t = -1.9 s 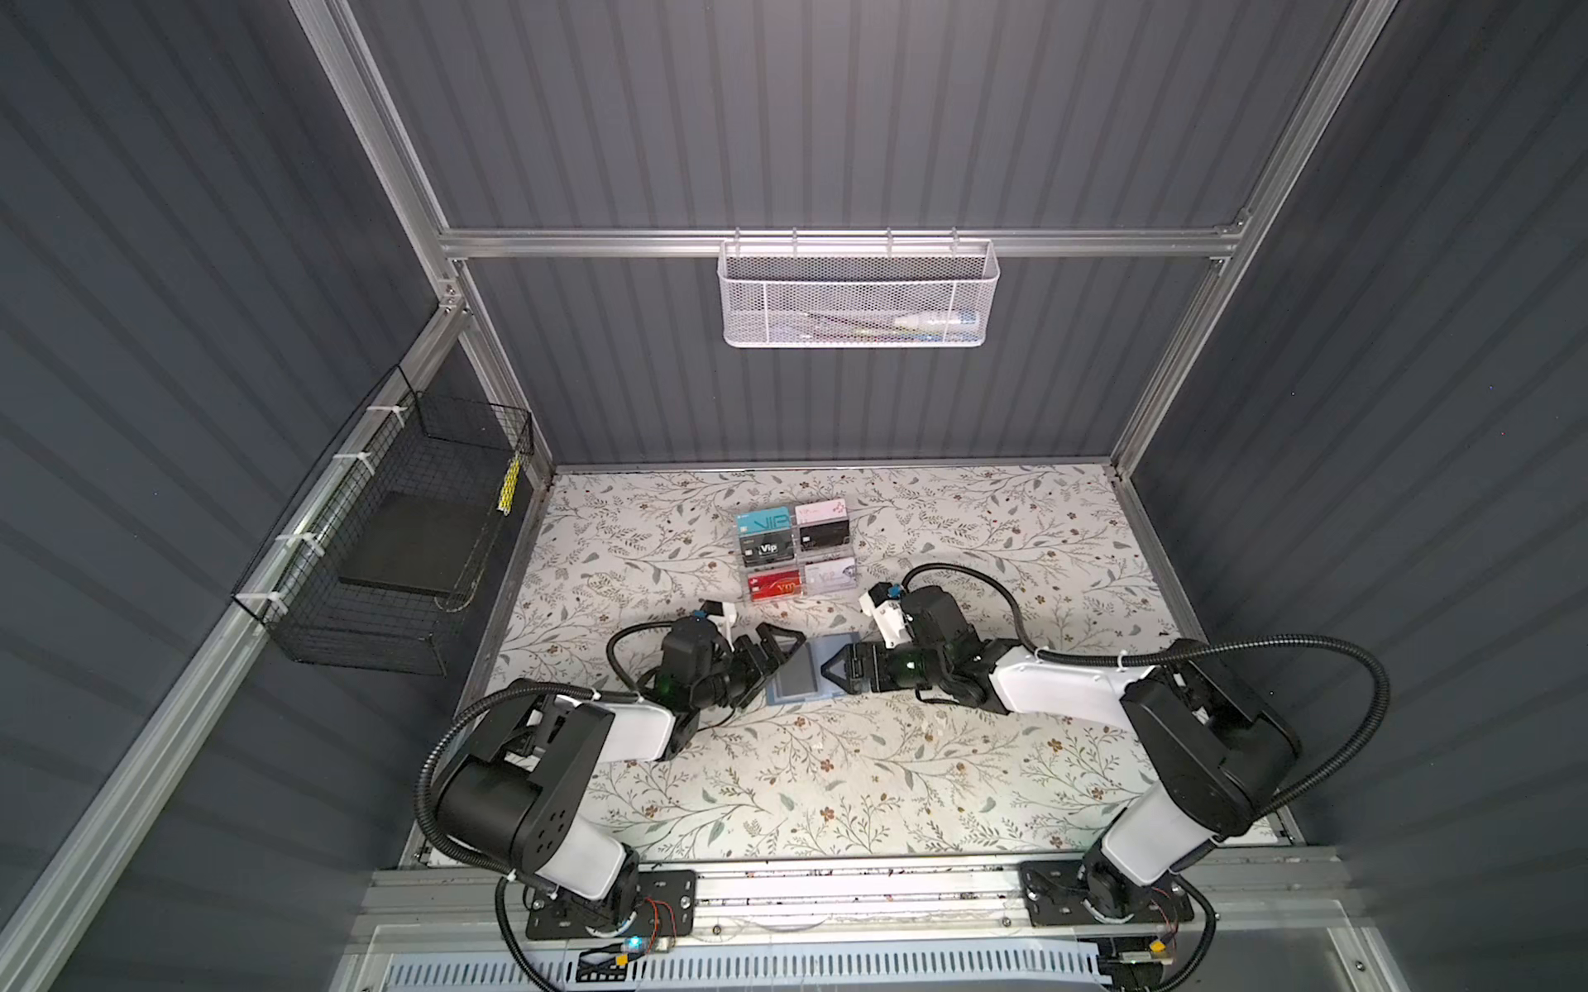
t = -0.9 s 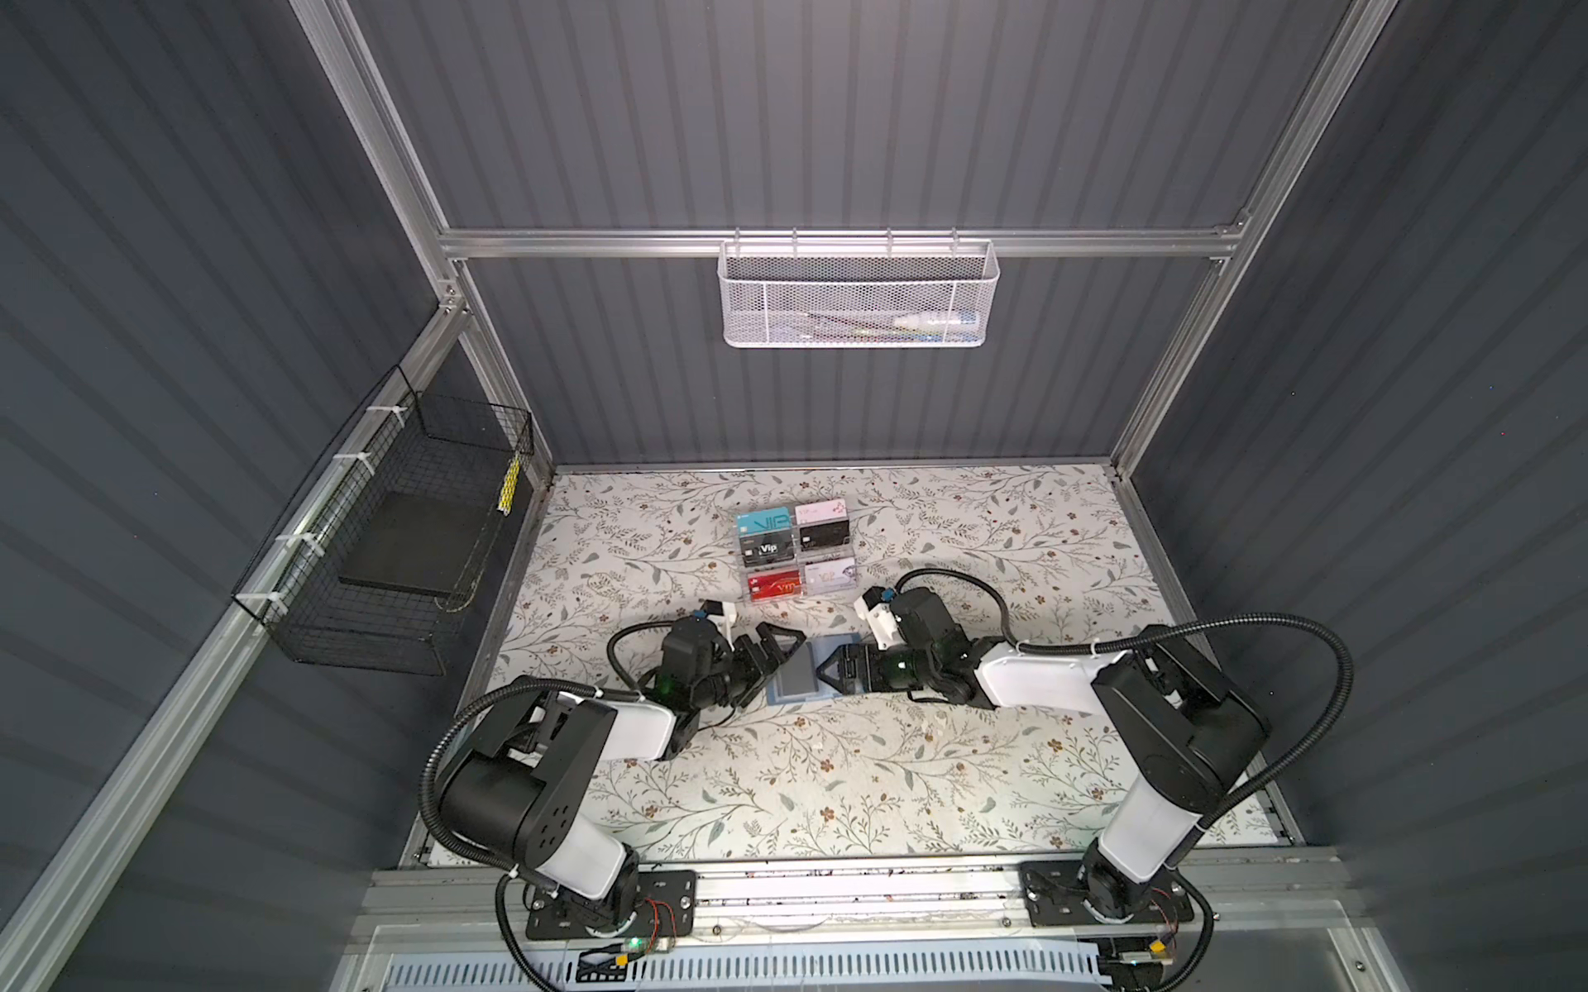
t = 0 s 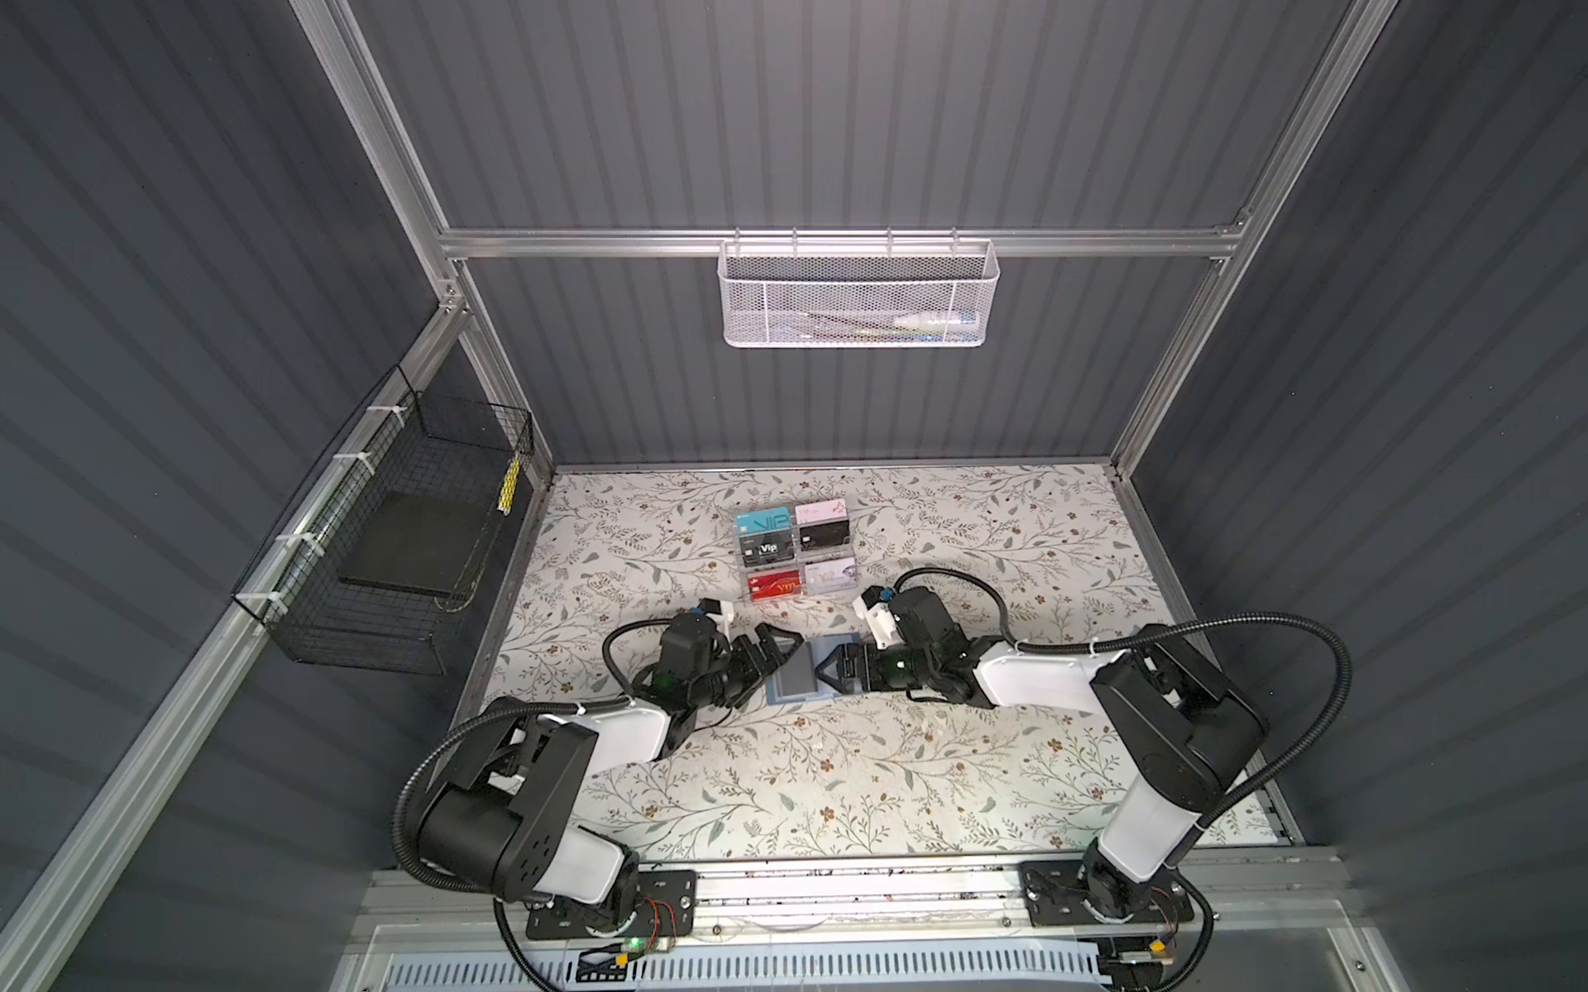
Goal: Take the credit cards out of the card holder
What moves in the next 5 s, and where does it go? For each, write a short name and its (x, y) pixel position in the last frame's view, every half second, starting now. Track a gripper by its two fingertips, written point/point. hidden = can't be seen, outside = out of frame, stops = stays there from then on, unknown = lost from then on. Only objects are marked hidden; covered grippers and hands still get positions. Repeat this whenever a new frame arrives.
black credit card: (794, 670) (794, 670) (794, 670) (794, 670) (796, 668) (798, 665) (801, 665) (805, 663) (810, 661) (815, 660) (830, 660)
robot's left gripper: (770, 670)/(802, 639) (775, 672)/(805, 641) (773, 664)/(804, 634) (775, 669)/(806, 639) (777, 667)/(808, 637) (785, 666)/(815, 637) (785, 666)/(815, 636) (787, 664)/(816, 634) (794, 662)/(824, 632) (802, 654)/(832, 625) (818, 654)/(848, 624)
robot's right gripper: (817, 673)/(859, 671) (815, 672)/(858, 670) (815, 672)/(858, 670) (815, 672)/(858, 670) (815, 671)/(858, 670) (815, 671)/(858, 670) (815, 671)/(858, 670) (815, 671)/(858, 670) (815, 671)/(858, 670) (834, 660)/(880, 660) (868, 647)/(915, 652)

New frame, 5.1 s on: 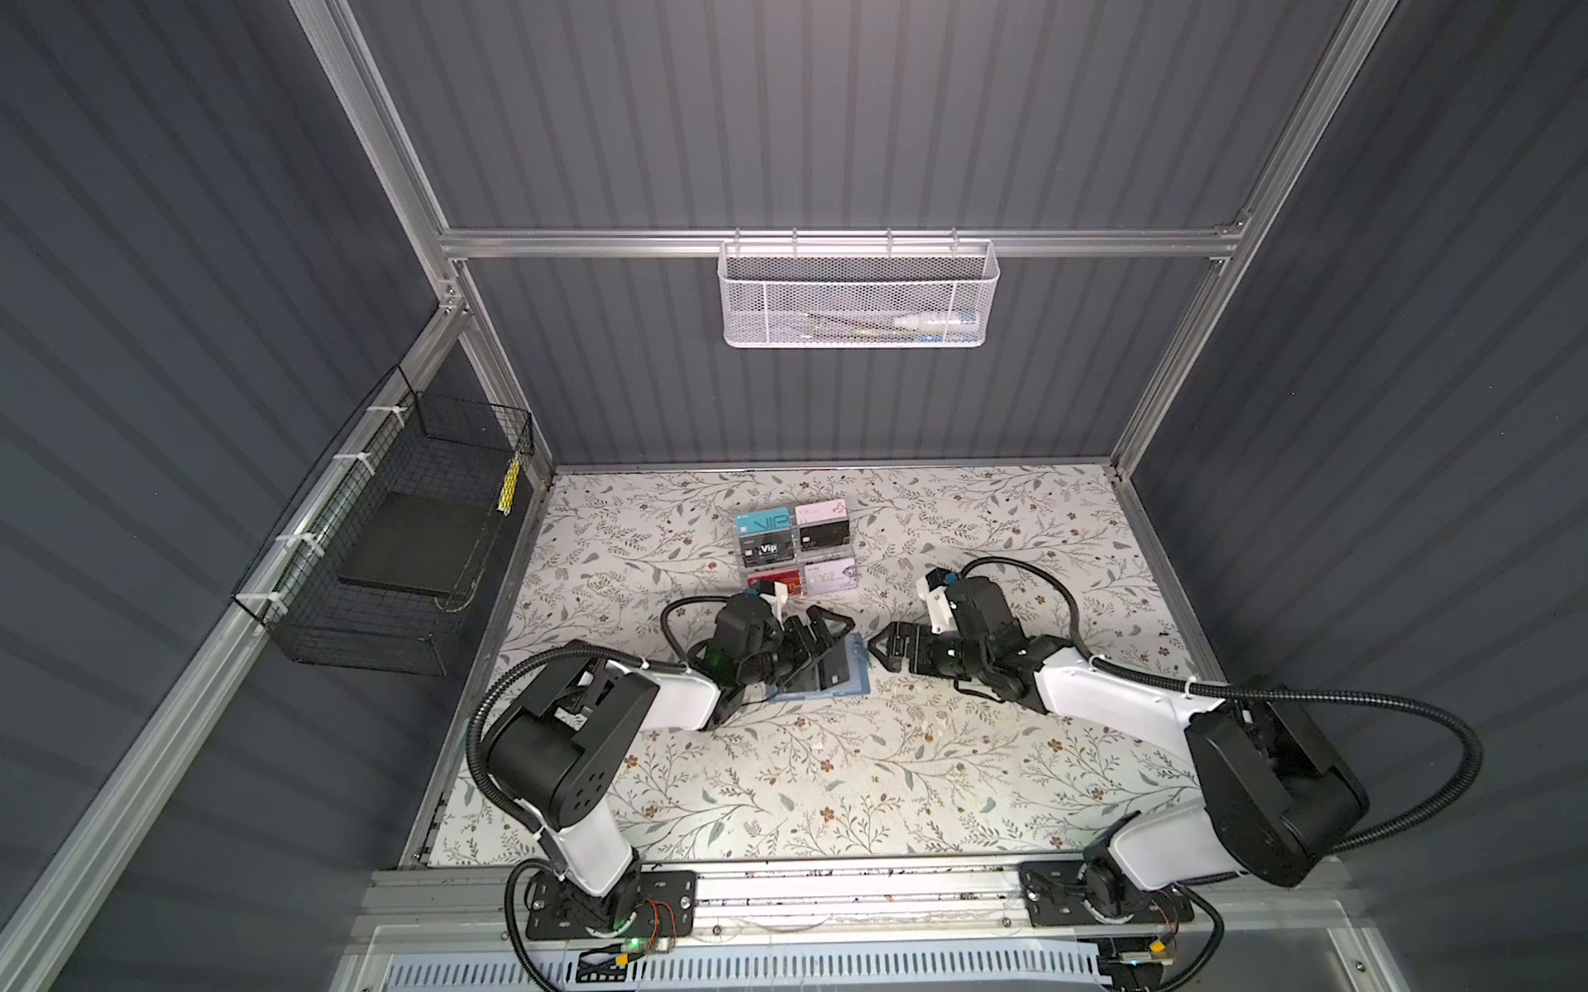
robot's left gripper: (822, 653)/(853, 623) (811, 637)/(840, 607) (787, 648)/(814, 615) (782, 647)/(808, 613) (790, 646)/(814, 611) (799, 651)/(820, 615) (804, 647)/(822, 615) (809, 642)/(820, 621) (815, 641)/(820, 633) (816, 642)/(817, 641) (812, 646)/(813, 645)
robot's right gripper: (871, 644)/(918, 650) (864, 649)/(907, 654) (832, 671)/(870, 673) (818, 665)/(852, 666) stops

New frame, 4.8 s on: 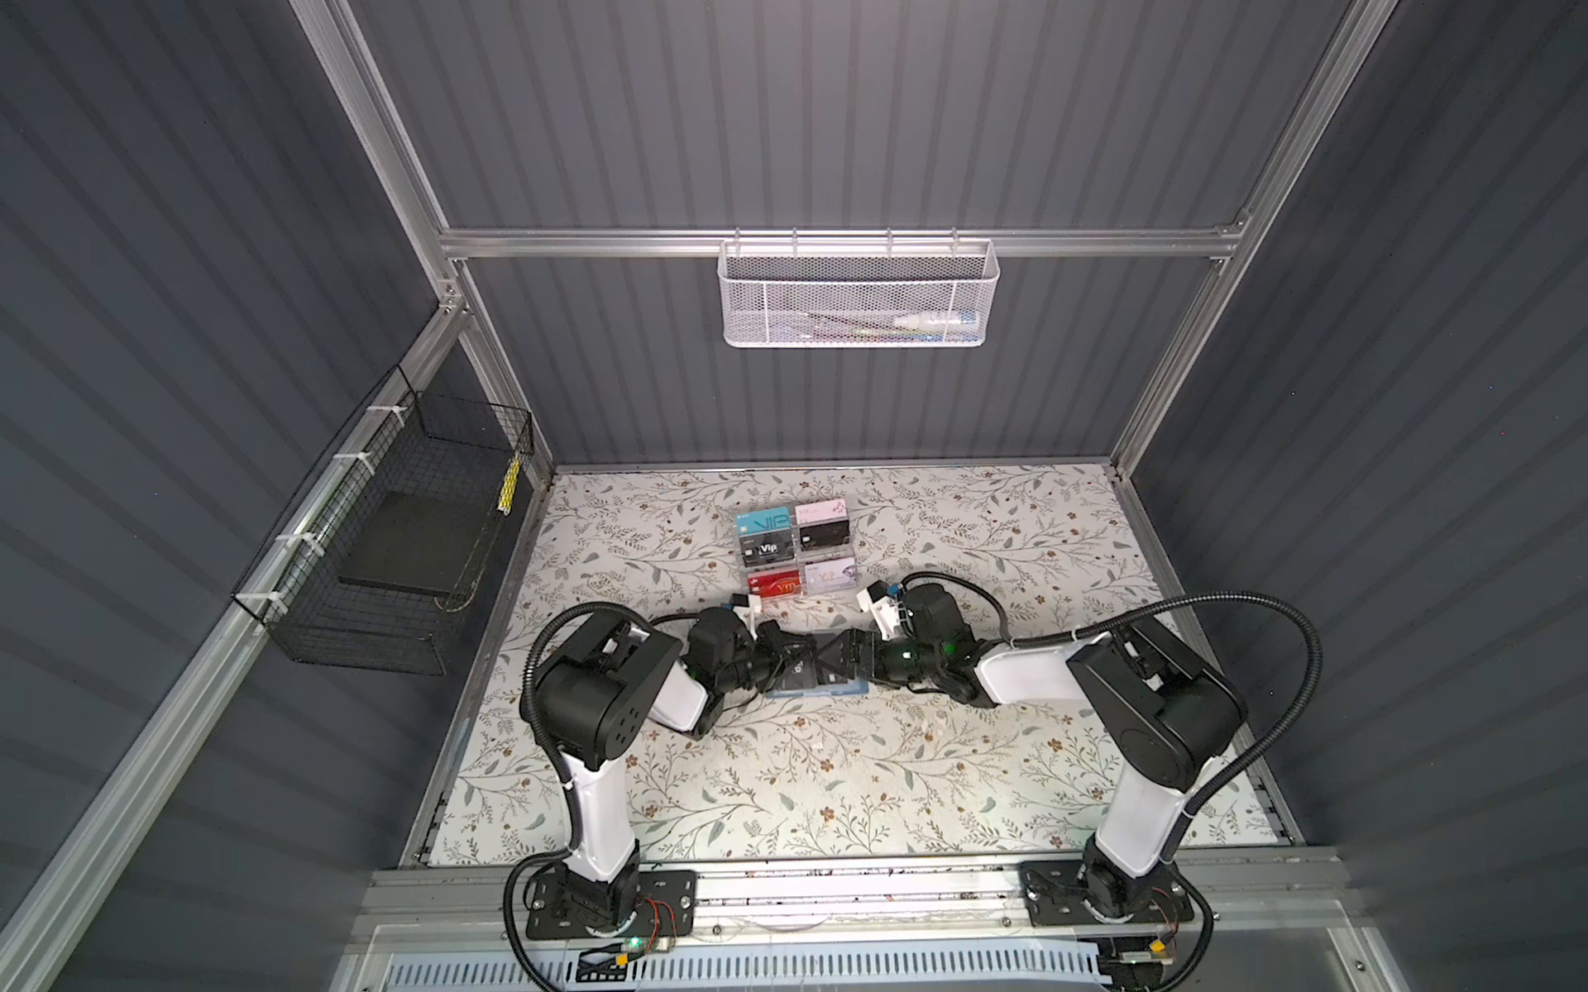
black credit card: (831, 660) (820, 662) (809, 665) (796, 659) (794, 647) (802, 628) hidden hidden hidden hidden hidden
robot's left gripper: (815, 643)/(816, 642) (808, 646)/(809, 645) (797, 648)/(797, 647) (782, 640)/(783, 640) (783, 627)/(784, 627) (788, 607)/(789, 606) (799, 569)/(800, 570) (834, 510)/(836, 511) (844, 523)/(844, 525) stops
robot's right gripper: (814, 659)/(847, 668) (813, 660)/(847, 668) (813, 660)/(847, 668) (814, 660)/(848, 668) (817, 662)/(851, 670) (834, 649)/(871, 650) (855, 639)/(899, 638) (874, 632)/(922, 629) (879, 603)/(930, 599) stops

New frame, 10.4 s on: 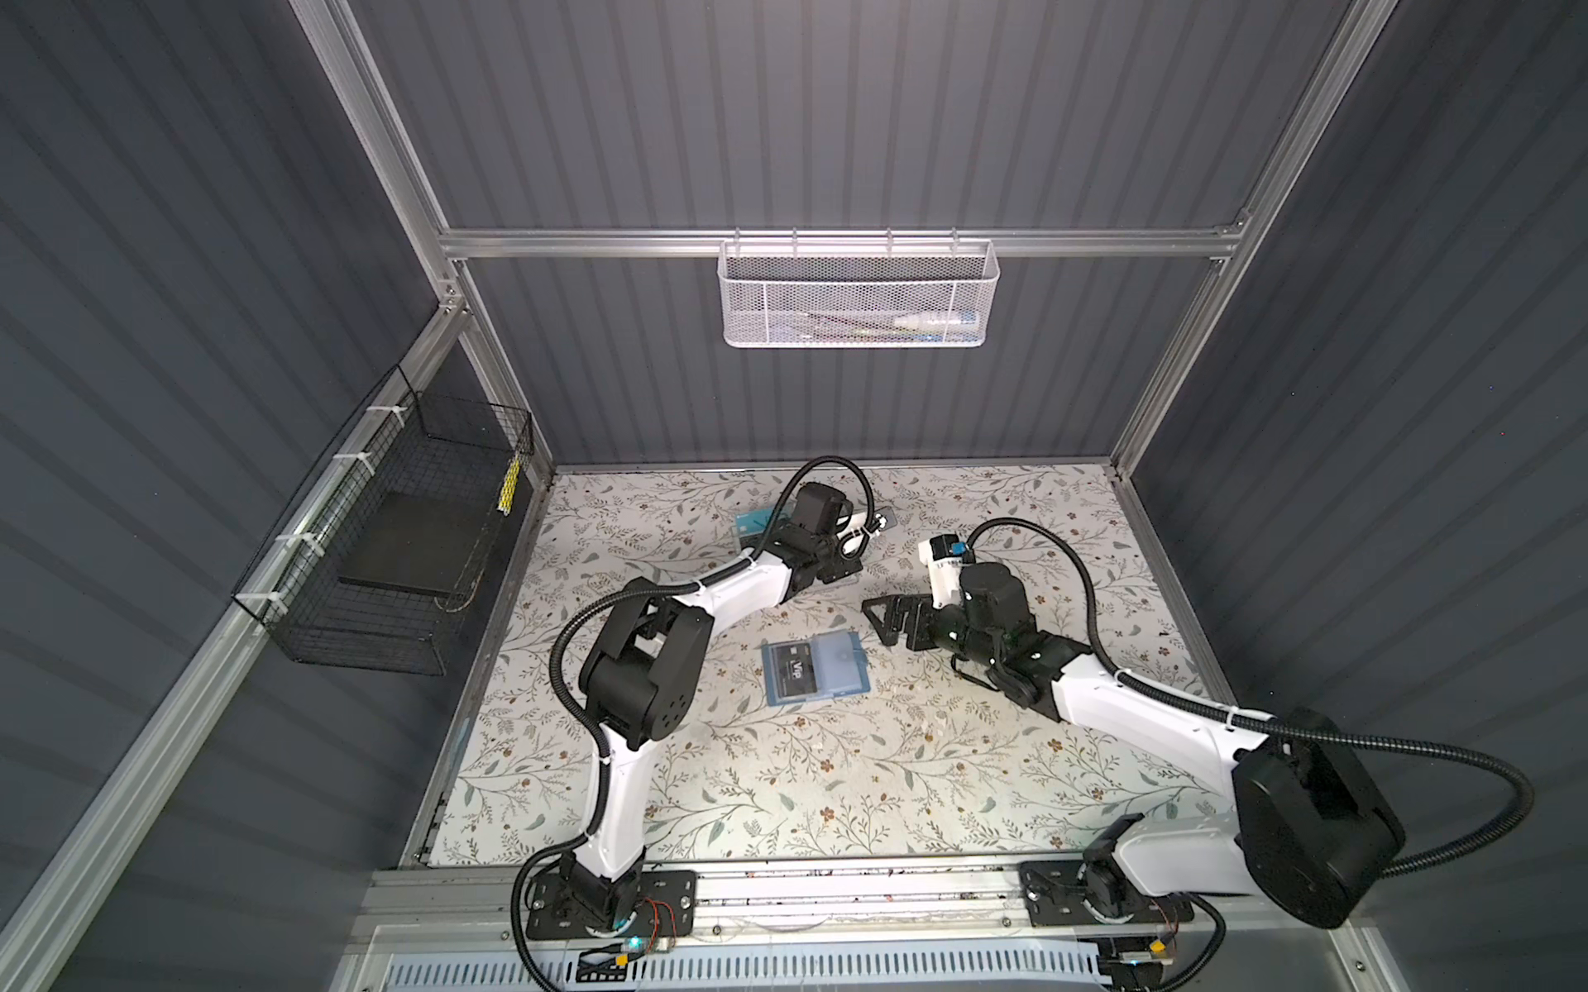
robot's left gripper: (834, 509)/(853, 552) (810, 473)/(847, 521) (739, 477)/(794, 507) (715, 565)/(776, 570) (702, 625)/(761, 612) (749, 654)/(796, 635) (771, 658)/(810, 632) (776, 656)/(811, 626) stops
robot's right gripper: (865, 604)/(912, 600) (867, 600)/(914, 596) (867, 603)/(913, 599) (850, 622)/(896, 620) (834, 636)/(878, 634) (815, 654)/(854, 650) (801, 669)/(836, 665) (792, 684)/(829, 682) stops

